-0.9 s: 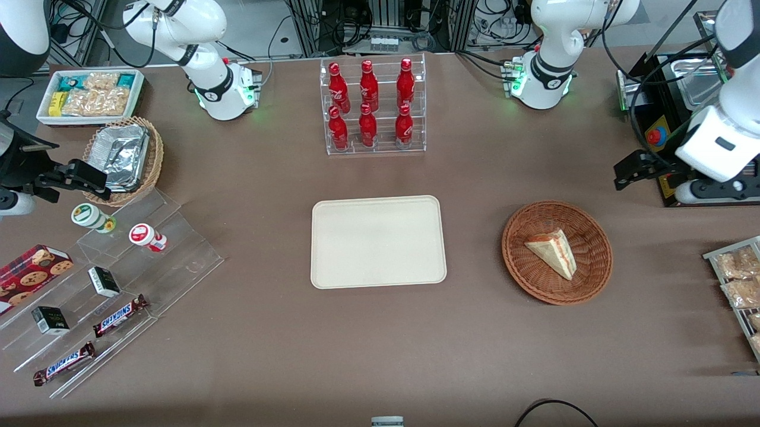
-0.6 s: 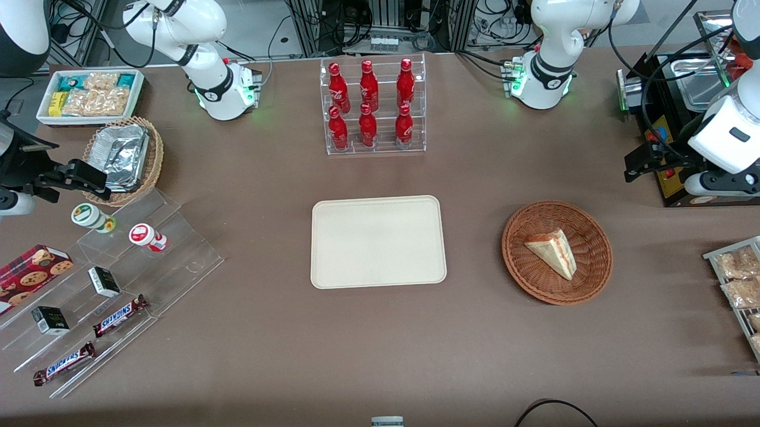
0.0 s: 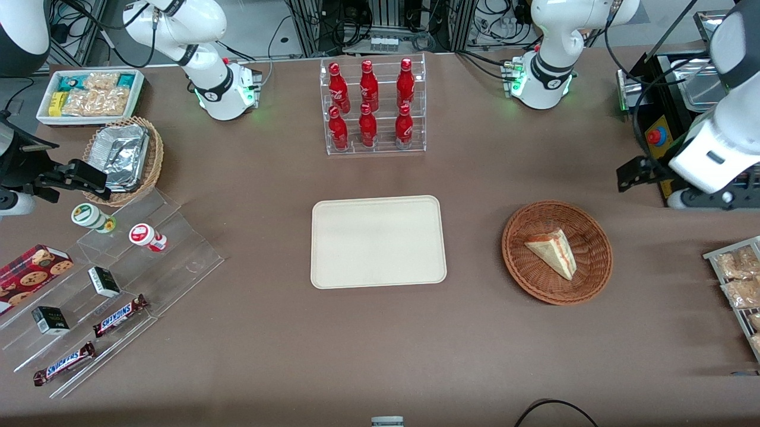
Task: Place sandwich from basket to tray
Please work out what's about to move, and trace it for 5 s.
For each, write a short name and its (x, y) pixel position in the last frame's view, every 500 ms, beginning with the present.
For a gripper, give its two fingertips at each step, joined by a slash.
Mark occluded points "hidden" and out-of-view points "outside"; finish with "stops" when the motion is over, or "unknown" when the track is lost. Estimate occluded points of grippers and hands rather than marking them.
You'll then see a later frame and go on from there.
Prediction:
triangular sandwich: (552, 253) (552, 253) (552, 253) (552, 253) (552, 253) (552, 253) (554, 254) (569, 253) (511, 252) (446, 247) (401, 241)
gripper: (622, 188)/(670, 188) (595, 219)/(635, 212) (574, 237)/(602, 220) (555, 243)/(580, 224) (549, 248)/(573, 229) (544, 250)/(567, 231) (548, 247)/(558, 239) (565, 242)/(574, 236) (504, 235)/(514, 232) (435, 228)/(446, 227) (394, 226)/(401, 226)

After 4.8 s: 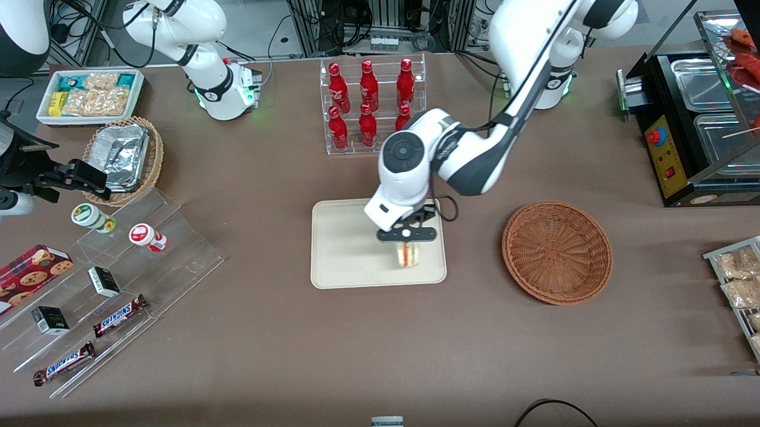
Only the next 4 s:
triangular sandwich: (407, 242) (390, 240) (380, 239) stops
gripper: (404, 225)/(411, 225) (385, 225)/(392, 226) (379, 225)/(386, 225) (370, 225)/(391, 226) (374, 222)/(409, 221) (441, 211)/(483, 205) (532, 184)/(580, 181) (606, 172)/(656, 172) (641, 171)/(691, 169)

